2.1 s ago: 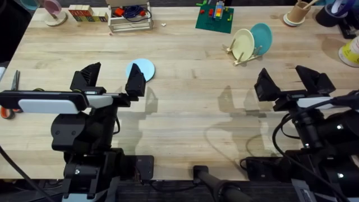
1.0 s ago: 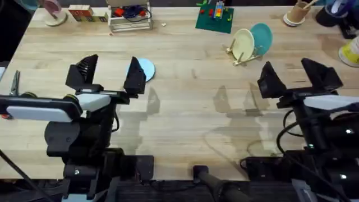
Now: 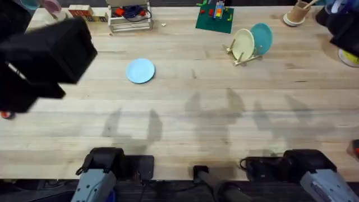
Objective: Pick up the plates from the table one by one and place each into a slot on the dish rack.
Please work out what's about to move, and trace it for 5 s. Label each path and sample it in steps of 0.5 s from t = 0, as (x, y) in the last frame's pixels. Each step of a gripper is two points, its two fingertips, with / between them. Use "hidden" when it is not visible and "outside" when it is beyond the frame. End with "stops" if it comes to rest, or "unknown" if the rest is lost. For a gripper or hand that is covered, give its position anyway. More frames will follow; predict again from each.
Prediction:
robot's left gripper: (4, 13)/(75, 16) (55, 19)/(107, 19) (79, 27)/(122, 26) (100, 27)/(105, 27) (103, 26)/(103, 26) (124, 28)/(124, 28) (126, 27)/(126, 27) (135, 39)/(135, 39) (133, 46)/(133, 46) (130, 56)/(130, 56) (134, 61)/(134, 61)
robot's right gripper: (335, 17)/outside (307, 25)/(349, 26) (299, 24)/(339, 26) stops

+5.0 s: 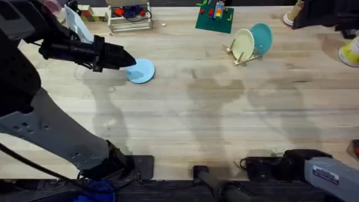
robot's right gripper: (299, 24)/(339, 26) (299, 24)/(339, 26) (299, 24)/(339, 26) (299, 24)/(339, 26) (299, 24)/(339, 26) (296, 22)/(335, 25) (236, 17)/(263, 24) (188, 33)/(212, 41) (168, 41)/(191, 48) (154, 47)/(176, 56) (146, 54)/(168, 62)

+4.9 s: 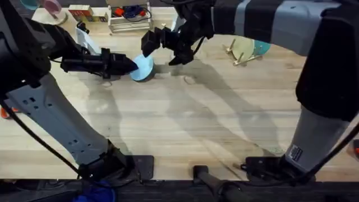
light blue plate: (141, 67) (141, 67) (141, 67) (141, 67) (141, 67) (141, 67) (152, 67) (173, 60) (198, 45) (232, 26) (276, 16)
robot's left gripper: (136, 66)/(136, 66) (136, 66)/(136, 66) (136, 66)/(136, 66) (136, 66)/(136, 66) (135, 65)/(135, 65) (135, 65)/(135, 65) (124, 68)/(124, 68) (124, 63)/(124, 63) (117, 58)/(117, 58) (109, 64)/(109, 64) (101, 59)/(103, 59)
robot's right gripper: (148, 55)/(170, 62) (138, 52)/(160, 60) (133, 59)/(155, 66) (135, 60)/(155, 68) (146, 64)/(146, 64) (146, 65)/(146, 65) (158, 67)/(158, 67) (176, 56)/(177, 56) (203, 40)/(203, 40) (238, 21)/(238, 20) (288, 5)/(288, 5)

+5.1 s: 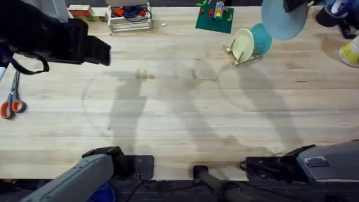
light blue plate: (284, 13) (297, 10) (299, 2) (291, 6) (294, 7) (292, 9) (286, 11) (282, 10) (277, 13) (272, 17) (267, 22)
robot's left gripper: (99, 59)/(106, 60) (85, 58)/(120, 60) stops
robot's right gripper: (293, 6)/(293, 6) (309, 3)/(309, 3) outside outside outside (303, 0)/(303, 0) (294, 3)/(295, 3) (288, 6)/(288, 6) (286, 4)/(286, 4) (280, 9)/(280, 9) (273, 18)/(273, 18)

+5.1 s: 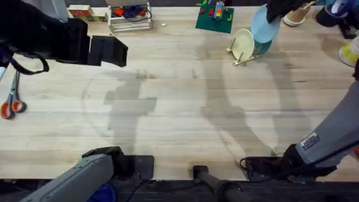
light blue plate: (266, 23) (265, 23) (264, 25) (262, 28) (260, 33) (260, 36) (255, 41) stops
robot's right gripper: (272, 19)/(272, 19) (271, 19)/(271, 19) (270, 19)/(270, 19) (266, 26)/(267, 26) (266, 28)/(266, 28) (265, 28)/(267, 27) (264, 28)/(267, 27) (263, 30)/(269, 29) (260, 32)/(285, 24) (278, 29)/(308, 19) (291, 34)/(326, 24)

